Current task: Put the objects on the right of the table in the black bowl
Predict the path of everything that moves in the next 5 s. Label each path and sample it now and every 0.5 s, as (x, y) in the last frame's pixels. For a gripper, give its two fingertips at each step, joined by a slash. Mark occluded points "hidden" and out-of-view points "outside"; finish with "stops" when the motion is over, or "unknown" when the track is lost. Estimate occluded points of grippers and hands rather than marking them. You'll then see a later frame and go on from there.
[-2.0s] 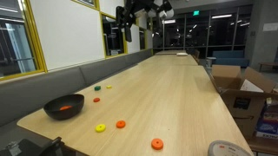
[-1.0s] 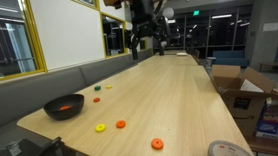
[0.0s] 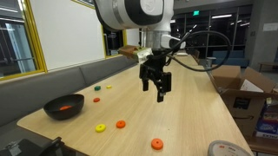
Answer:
orange disc: (157, 144) (157, 144) (157, 144) (157, 144) (157, 144) (157, 144) (157, 144) (157, 144) (158, 143) (158, 139) (152, 110)
gripper: (160, 102)/(146, 92) (153, 118)/(145, 104) (146, 129)/(143, 113) (140, 140)/(141, 121) (142, 147)/(146, 128) (148, 149)/(152, 129) (150, 152)/(155, 131) (151, 153)/(156, 132) (154, 148)/(156, 138) (154, 146)/(156, 137) (150, 115)/(149, 109)

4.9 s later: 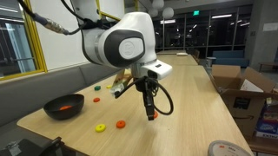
orange disc: (153, 114) (141, 83) (128, 71) (122, 78) (106, 87) (91, 93) (80, 94) (75, 91) (71, 88) (71, 104) (72, 106)
gripper: (151, 120)/(150, 113) (141, 86)/(138, 83) (130, 74)/(125, 71) (126, 81)/(120, 79) (111, 90)/(103, 88) (92, 97)/(83, 96) (86, 95)/(77, 96) (81, 92)/(72, 93) (76, 88)/(67, 89) (75, 88)/(63, 89) (84, 83)/(65, 84)

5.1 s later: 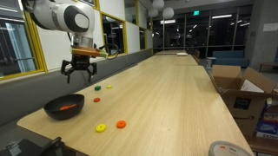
gripper: (88, 82)/(69, 83) (123, 84)/(103, 85) (135, 94)/(115, 94) (148, 111)/(129, 108) (133, 114)/(118, 110) (123, 118)/(110, 111) (122, 123)/(110, 115) (123, 123)/(113, 113) (123, 127)/(114, 116) (125, 134)/(116, 121) (126, 135)/(117, 122)

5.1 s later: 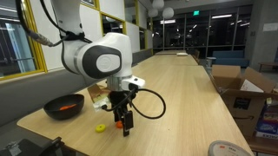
orange disc: (121, 124) (121, 122) (121, 120) (117, 109) (106, 97) (95, 95) (85, 96) (75, 96) (72, 99) (74, 105) (74, 105)
gripper: (126, 135)/(117, 122) (125, 132)/(119, 124) (124, 130)/(120, 124) (122, 110)/(116, 107) (108, 97)/(101, 96) (100, 98)/(92, 98) (90, 98)/(82, 99) (81, 96)/(72, 98) (73, 96)/(64, 99) (85, 92)/(67, 96) (111, 87)/(92, 89)

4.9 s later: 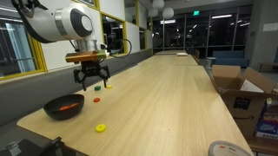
gripper: (105, 87)/(86, 90) (119, 91)/(101, 93) (113, 104)/(97, 103) (112, 106)/(97, 104) (109, 116)/(95, 113) (109, 122)/(95, 117) (106, 127)/(91, 120) (107, 127)/(91, 120) (105, 130)/(89, 122) (107, 133)/(91, 124) (114, 130)/(99, 124)

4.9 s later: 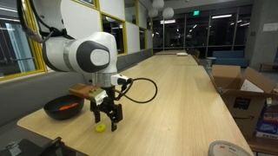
yellow disc: (100, 128) (100, 128) (100, 128) (100, 128) (99, 127) (94, 116) (89, 104) (85, 93) hidden hidden hidden
gripper: (114, 130)/(98, 123) (114, 131)/(98, 124) (110, 129)/(94, 124) (105, 130)/(93, 126) (103, 130)/(96, 127) (109, 110)/(102, 108) (102, 94)/(93, 94) (89, 93)/(80, 94) (75, 101)/(65, 103) (72, 102)/(58, 106) (87, 84)/(66, 88)

